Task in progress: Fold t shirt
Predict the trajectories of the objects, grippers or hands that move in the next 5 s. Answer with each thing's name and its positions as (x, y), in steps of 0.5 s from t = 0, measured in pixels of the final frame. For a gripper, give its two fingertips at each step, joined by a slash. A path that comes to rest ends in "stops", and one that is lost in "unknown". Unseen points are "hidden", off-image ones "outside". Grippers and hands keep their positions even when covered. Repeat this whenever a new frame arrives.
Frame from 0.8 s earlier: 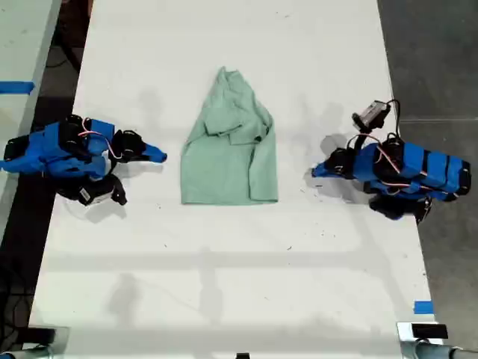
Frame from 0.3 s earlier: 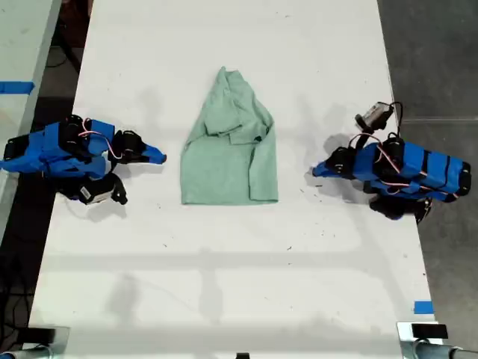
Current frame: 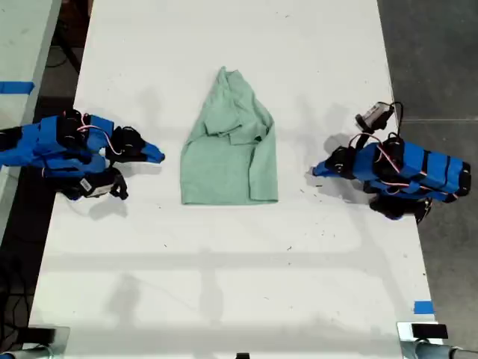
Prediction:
mint green t-shirt: (230, 147) (228, 148) (225, 149) (230, 148) (236, 148) (240, 147) stops
robot's left gripper: (161, 161)/(161, 161) (178, 181)/(193, 180) (180, 176)/(183, 176) (202, 169)/(202, 169) (230, 169)/(230, 169) (248, 172)/(255, 173) (236, 155)/(236, 155) (183, 146)/(183, 145) (170, 155)/(170, 155) stops

